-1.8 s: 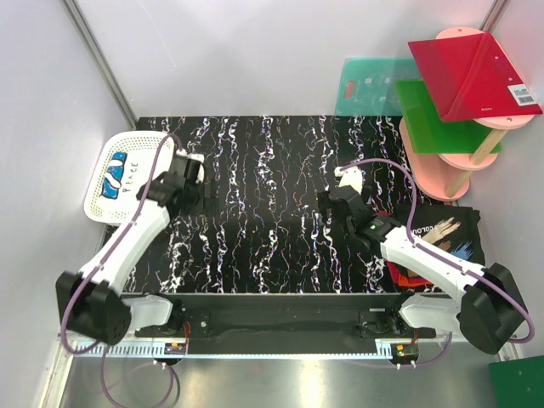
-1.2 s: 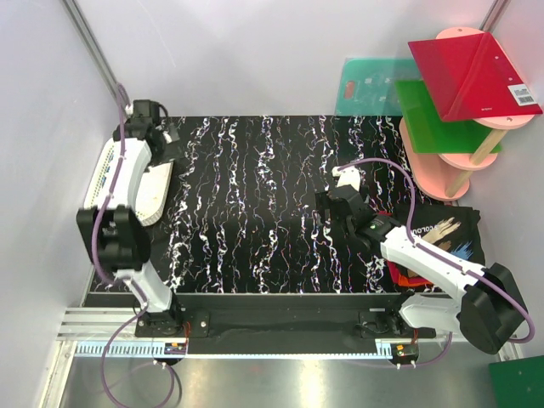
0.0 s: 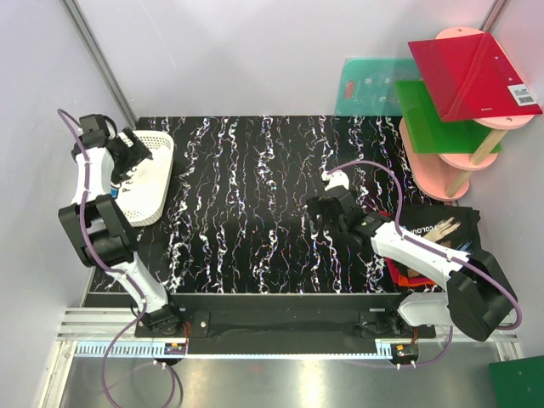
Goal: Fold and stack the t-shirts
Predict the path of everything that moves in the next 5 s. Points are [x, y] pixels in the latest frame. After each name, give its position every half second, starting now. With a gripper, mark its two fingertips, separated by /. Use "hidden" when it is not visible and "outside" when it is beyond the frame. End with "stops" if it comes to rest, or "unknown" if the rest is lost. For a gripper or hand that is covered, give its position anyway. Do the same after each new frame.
white t-shirt with blue daisy print: [130, 177] [132, 177] [137, 168] [178, 162] [272, 173] [326, 175] [259, 167] [197, 180] [159, 189] [166, 191] [171, 195]
white perforated plastic basket: [129, 178] [129, 178] [132, 180] [136, 184] [207, 196] [311, 214] [327, 214] [322, 209] [305, 204] [277, 201] [276, 201]
robot's left gripper: [129, 177]/[150, 159] [142, 196]/[154, 186] [148, 183]/[148, 183] [170, 132]/[170, 132] [288, 150]/[288, 150] [311, 144]/[311, 144] [267, 123]/[267, 124] [185, 131]/[185, 131] [138, 144]/[138, 144] [149, 145]/[149, 145] [158, 151]/[159, 151]
robot's right gripper: [312, 220]/[340, 213] [309, 222]/[336, 215] [308, 225]/[334, 218] [308, 223]/[335, 216] [331, 202]/[361, 200] [356, 199]/[387, 203] [368, 203]/[368, 203] [322, 197]/[322, 197] [271, 197]/[271, 197] [242, 218]/[242, 218] [312, 162]/[312, 162]

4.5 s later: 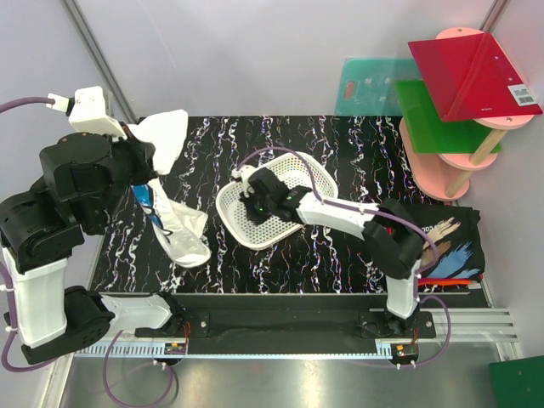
white t-shirt with blue daisy print: [167, 190] [171, 196] [173, 199] [179, 201] [205, 204] [230, 206] [261, 208] [302, 206] [311, 204] [281, 203] [281, 203]
white perforated plastic basket: [276, 201] [276, 201] [273, 200] [257, 198] [231, 197] [205, 196] [187, 196] stops
robot's left gripper: [150, 146]/[150, 146] [159, 152]/[159, 151] [159, 154]/[159, 154] [157, 155]/[157, 155] [164, 159]/[165, 159] [196, 165]/[196, 165] [287, 175]/[287, 175] [365, 189]/[365, 189] [280, 170]/[280, 170] [252, 173]/[279, 168] [244, 205]/[244, 205]
robot's right gripper: [249, 216]/[249, 216] [327, 158]/[327, 158] [348, 197]/[348, 197] [319, 194]/[319, 194] [252, 182]/[252, 182] [258, 177]/[258, 177] [338, 152]/[349, 153] [375, 140]/[410, 151] [366, 154]/[399, 163] [361, 165]/[393, 172] [358, 170]/[389, 177]

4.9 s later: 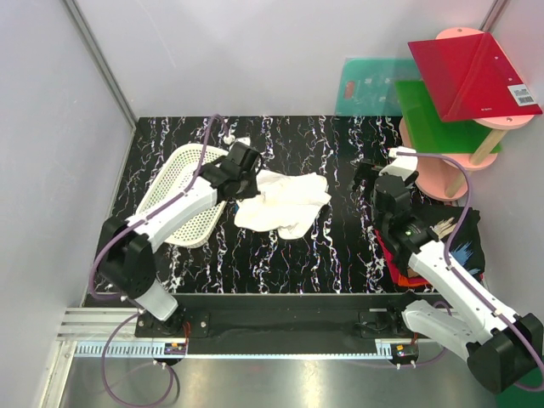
white t-shirt with blue daisy print: [281, 203] [281, 203] [281, 203] [281, 203] [281, 203] [281, 203] [281, 203] [273, 198] [261, 200] [255, 202] [253, 201]
white perforated plastic basket: [185, 196] [185, 196] [163, 187] [140, 179] [133, 176] stops
robot's left gripper: [252, 193]/[252, 193] [235, 208]/[235, 208] [195, 206]/[195, 206] [180, 195]/[180, 195] [182, 187]/[183, 186] [229, 162]/[258, 157] [272, 187]/[272, 187] [239, 175]/[239, 175] [189, 193]/[189, 193] [168, 200]/[194, 189] [162, 202]/[189, 189]
robot's right gripper: [357, 170]/[389, 176] [359, 171]/[390, 177] [360, 174]/[391, 180] [355, 184]/[385, 189] [352, 189]/[382, 193] [332, 206]/[360, 207] [331, 206]/[359, 207] [329, 206]/[357, 207] [323, 213]/[348, 215] [314, 196]/[338, 200] [304, 203]/[312, 204]

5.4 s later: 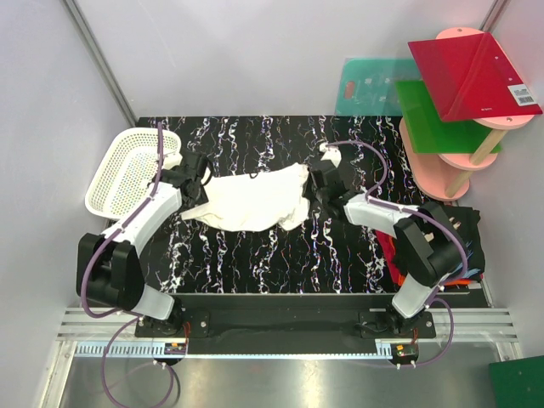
white t-shirt with blue daisy print: [252, 200] [270, 193] [285, 205] [288, 207] [291, 210] [285, 211] [277, 212] stops
robot's left gripper: [165, 214]/[192, 203] [171, 219]/[198, 209] [178, 221]/[205, 211] [233, 190]/[256, 187] [254, 213]/[254, 213] [213, 203]/[213, 203] [160, 242]/[177, 237] [165, 229]/[193, 216] [181, 234]/[209, 229] [181, 232]/[208, 227] [175, 223]/[202, 216]
robot's right gripper: [306, 185]/[306, 185] [320, 157]/[320, 157] [331, 240]/[333, 240] [331, 242]/[352, 247] [334, 239]/[355, 244] [333, 239]/[354, 244] [331, 239]/[353, 243] [323, 229]/[344, 232] [313, 214]/[335, 216] [323, 224]/[333, 224] [329, 211]/[329, 211]

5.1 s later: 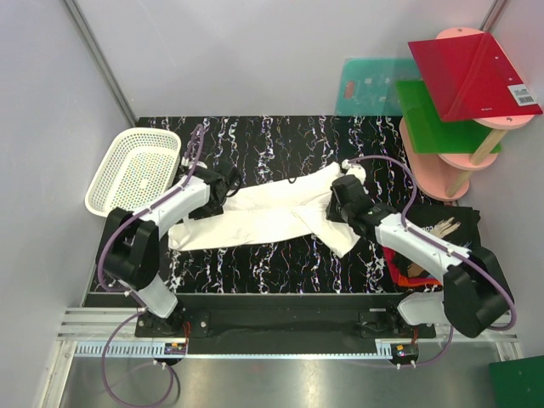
white t-shirt with blue daisy print: [273, 212] [278, 213] [280, 217] [282, 218] [283, 219] [283, 218] [276, 214] [269, 233] [266, 242] [258, 250] [260, 256]
robot's left gripper: [176, 221]/[203, 215] [179, 222]/[205, 218] [173, 234]/[201, 224] [197, 229]/[199, 228] [189, 220]/[189, 220] [188, 228]/[188, 228] [177, 207]/[177, 207] [144, 217]/[144, 217] [163, 206]/[163, 206] [132, 220]/[132, 220] [109, 251]/[109, 251]
robot's right gripper: [330, 209]/[330, 209] [336, 209]/[338, 209] [328, 213]/[353, 214] [330, 216]/[354, 218] [331, 226]/[353, 228] [341, 246]/[341, 246] [352, 210]/[352, 210] [377, 209]/[377, 209] [370, 199]/[370, 199] [387, 208]/[387, 208] [403, 219]/[403, 219]

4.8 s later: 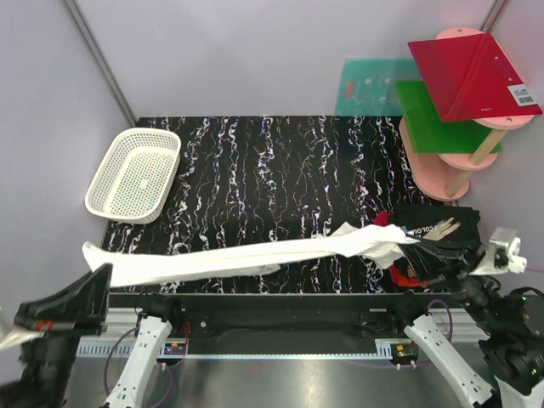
white t-shirt with blue daisy print: [251, 257] [270, 255] [277, 251] [280, 249] [277, 243] [274, 237] [281, 246] [276, 236] [266, 214] [263, 206] [263, 216]
robot's left gripper: [108, 257]/[108, 257] [159, 186]/[159, 186] [189, 195]/[189, 195] [191, 195]/[191, 195] [191, 195]/[191, 195] [139, 197]/[139, 197] [94, 245]/[94, 245] [174, 152]/[174, 152] [198, 157]/[198, 157] [191, 148]/[191, 148] [188, 170]/[188, 170]
robot's right gripper: [398, 229]/[398, 229] [376, 169]/[376, 169] [331, 187]/[336, 187] [327, 178]/[330, 178] [334, 170]/[334, 170] [399, 168]/[399, 168] [443, 214]/[443, 214] [379, 116]/[379, 116] [345, 123]/[345, 123] [338, 125]/[338, 125] [346, 141]/[346, 141]

